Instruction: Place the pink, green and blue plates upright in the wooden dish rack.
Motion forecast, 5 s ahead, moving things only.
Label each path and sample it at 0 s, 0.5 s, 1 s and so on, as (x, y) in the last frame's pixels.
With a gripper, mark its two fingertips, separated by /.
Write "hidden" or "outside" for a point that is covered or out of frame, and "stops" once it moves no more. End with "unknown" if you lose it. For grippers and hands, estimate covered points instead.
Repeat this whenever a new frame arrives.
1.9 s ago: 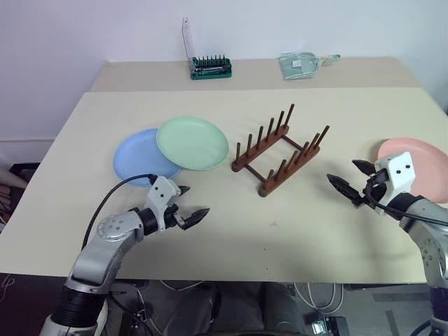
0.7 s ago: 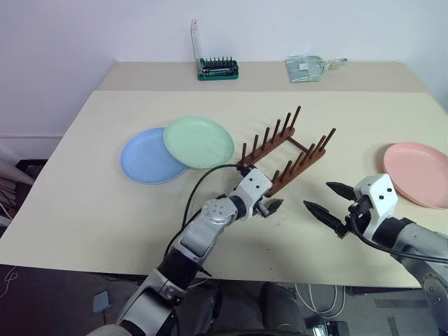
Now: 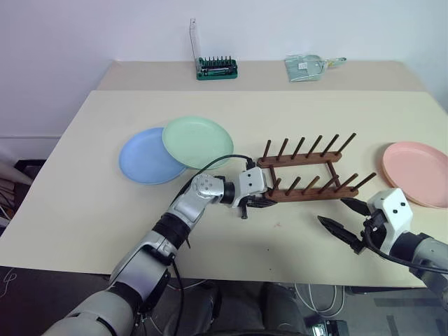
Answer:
wooden dish rack: (310, 173) (309, 174) (306, 169) (305, 163) (304, 157) (303, 153) stops
pink plate: (422, 175) (416, 171) (413, 170) (413, 162) (413, 153) (418, 113) (381, 83) (361, 102) (361, 120) (351, 127) (354, 126)
green plate: (199, 142) (193, 143) stops
blue plate: (155, 155) (150, 157) (150, 157) (149, 157) (149, 157) stops
left gripper: (278, 202)/(272, 189) (265, 204)/(260, 183) (277, 202)/(274, 197) (273, 199)/(270, 194) (269, 197)/(266, 192) (262, 193)/(260, 188) (256, 189)/(254, 185) (255, 188)/(253, 184) (256, 188)/(254, 184) (189, 103)/(162, 105) (170, 146)/(159, 143)
right gripper: (317, 216)/(340, 199) (335, 218)/(346, 210) (335, 200)/(339, 197) (355, 188)/(358, 184) (374, 176)/(377, 171) (392, 133)/(397, 128) (382, 82)/(388, 80) (369, 92)/(375, 91) (374, 76)/(379, 74) (342, 69)/(371, 36) (268, 167)/(277, 134)

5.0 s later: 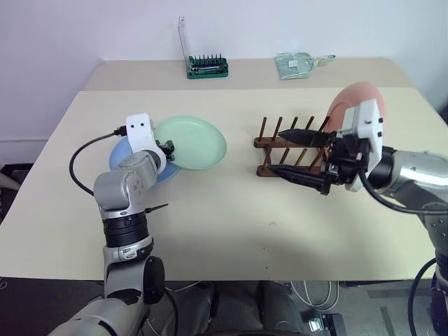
green plate: (190, 142) (220, 108) (243, 83) (239, 86) (312, 41) (315, 74) (316, 100) (314, 114) (317, 126) (314, 125) (311, 125)
blue plate: (146, 158) (146, 158) (147, 158) (147, 158) (147, 158) (145, 158) (144, 158) (142, 159) (145, 158) (175, 134) (204, 111)
left gripper: (170, 146)/(159, 143) (190, 104)/(182, 105) (206, 72)/(201, 75) (202, 57)/(193, 60) (196, 127)/(174, 118) (221, 166)/(205, 151) (223, 181)/(207, 168) (159, 151)/(128, 152) (98, 136)/(56, 153) (130, 117)/(102, 128) (162, 97)/(148, 103)
right gripper: (268, 167)/(277, 134) (247, 160)/(256, 124) (230, 149)/(236, 118) (238, 135)/(237, 127) (305, 54)/(312, 53) (312, 79)/(318, 79) (310, 101)/(316, 96) (279, 120)/(288, 95) (238, 150)/(247, 116) (233, 150)/(240, 115) (229, 150)/(234, 114)

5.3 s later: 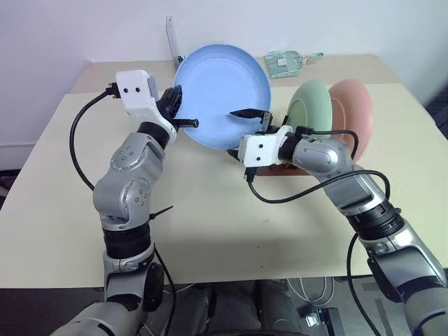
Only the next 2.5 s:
blue plate: (222, 97) (236, 76) (254, 66) (270, 84) (270, 110) (268, 124)
left gripper: (181, 85)/(175, 88) (126, 71)/(109, 82) (136, 102)/(114, 107) (216, 164)/(200, 151) stops
right gripper: (226, 150)/(230, 113) (234, 118)/(239, 104) (248, 87)/(258, 83) (265, 79)/(271, 78) (268, 87)/(278, 84) (273, 79)/(288, 71)

